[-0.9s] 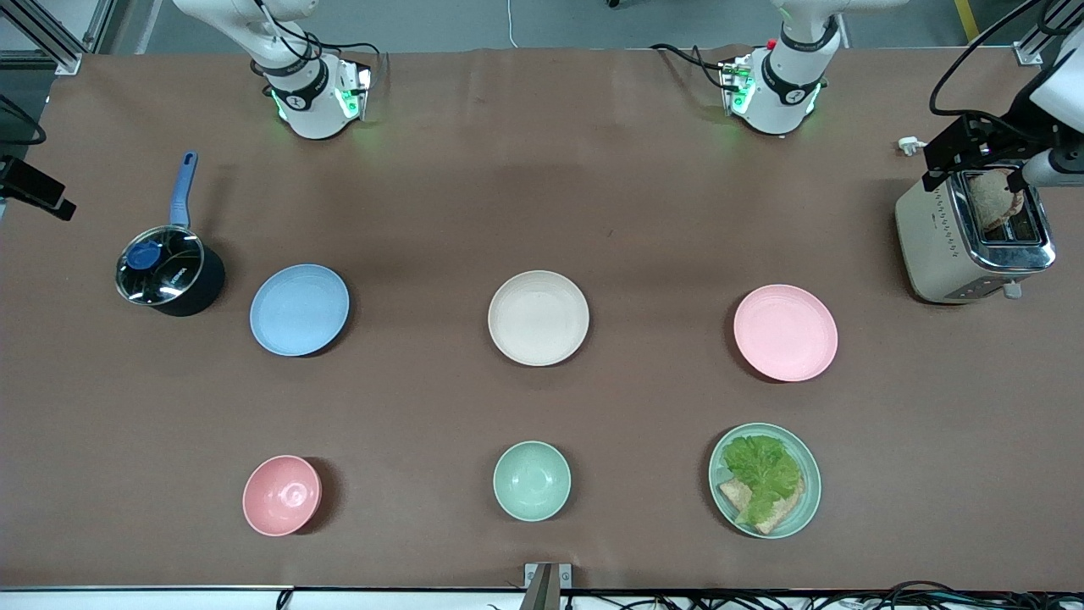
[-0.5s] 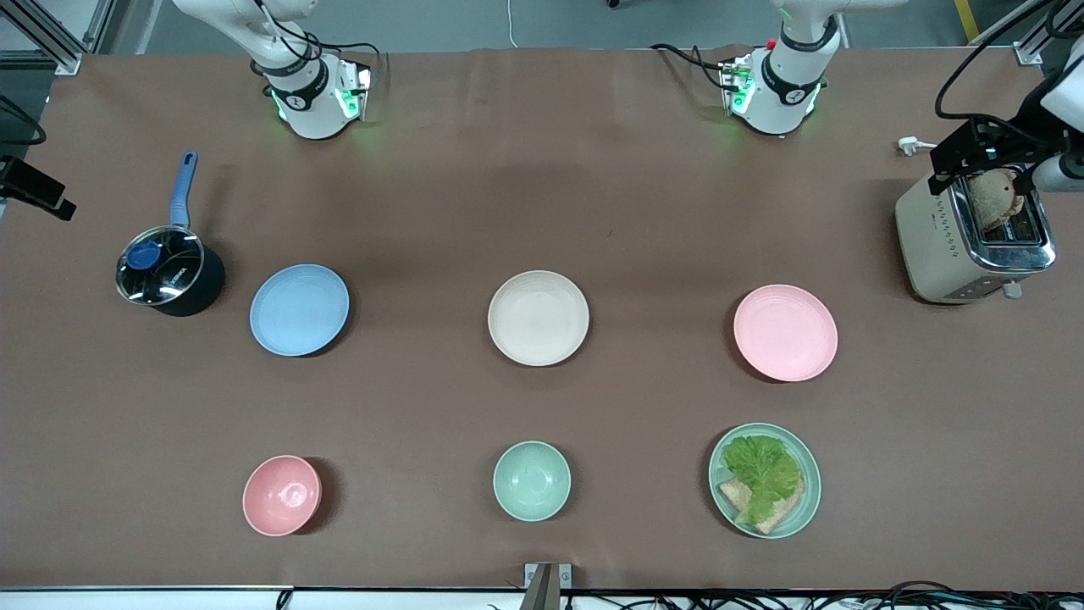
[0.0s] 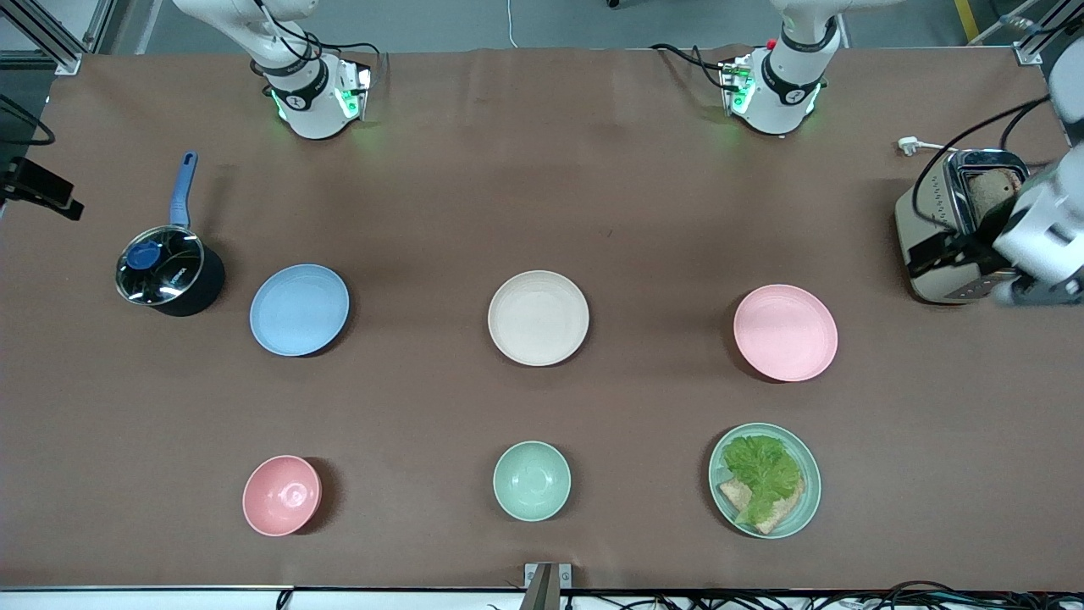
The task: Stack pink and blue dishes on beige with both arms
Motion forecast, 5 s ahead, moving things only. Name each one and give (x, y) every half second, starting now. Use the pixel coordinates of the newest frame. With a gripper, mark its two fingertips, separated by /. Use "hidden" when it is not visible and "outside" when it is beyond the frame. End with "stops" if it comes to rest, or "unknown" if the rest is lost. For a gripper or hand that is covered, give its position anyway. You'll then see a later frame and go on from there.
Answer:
blue plate: (300, 310) (300, 310) (300, 310) (300, 310) (300, 310) (300, 310) (273, 306) (282, 307) (369, 310) (435, 306) (482, 306)
pink plate: (786, 332) (786, 332) (786, 332) (786, 332) (786, 332) (780, 336) (703, 323) (599, 312) (559, 319) (545, 319) (542, 319)
robot's left gripper: (910, 275)/(974, 273) (859, 320)/(913, 326) (843, 343)/(884, 355) (833, 350)/(863, 363) (820, 349)/(842, 359) (824, 354)/(827, 355) (764, 337)/(767, 338) (645, 313)/(648, 313) (603, 317)/(606, 318) (587, 321)/(599, 322) (673, 357)/(721, 354)
robot's right gripper: (6, 208)/(79, 215) (102, 288)/(155, 284) (196, 328)/(235, 316) (228, 334)/(260, 322) (248, 332)/(269, 324) (261, 326)/(263, 325) (226, 318)/(228, 317) (230, 312)/(232, 311) (317, 313)/(319, 313) (389, 311)/(392, 311) (432, 306)/(435, 306)

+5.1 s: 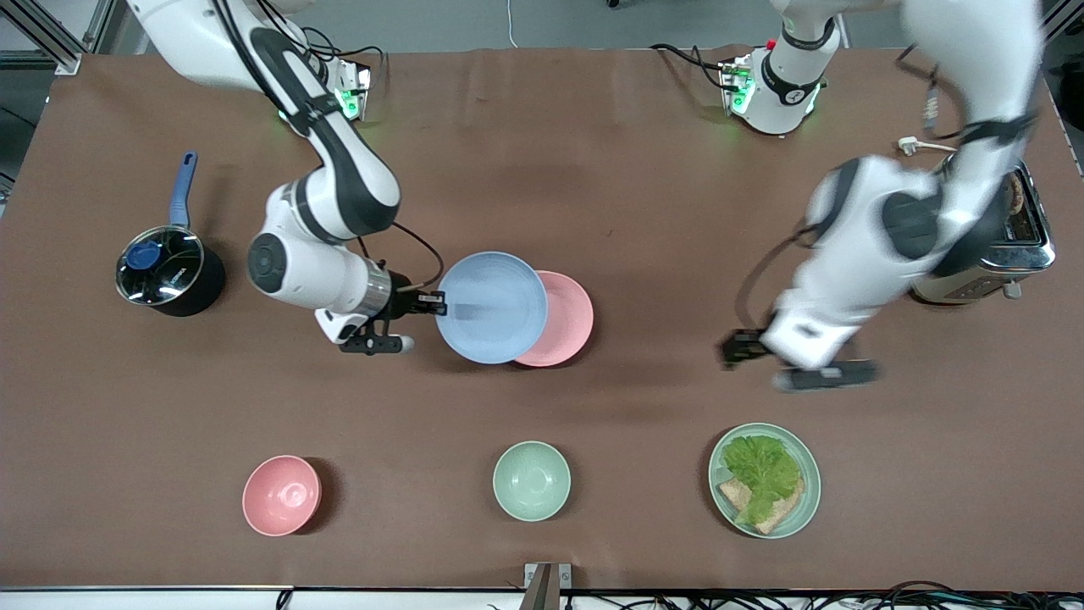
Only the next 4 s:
blue plate: (491, 307) (518, 312) (533, 304) stops
robot's left gripper: (728, 365)/(780, 359) (906, 309)/(976, 300) (941, 223)/(1022, 215) (962, 202)/(1047, 199) (950, 195)/(1032, 194) (939, 190)/(1019, 190) (934, 188)/(1014, 188) stops
robot's right gripper: (442, 310)/(444, 310) (470, 316)/(472, 316) (487, 308)/(489, 308) (480, 311)/(491, 310) (457, 314)/(495, 310) (306, 307)/(357, 303) (133, 289)/(192, 297) (27, 222)/(97, 234) (20, 212)/(88, 226)

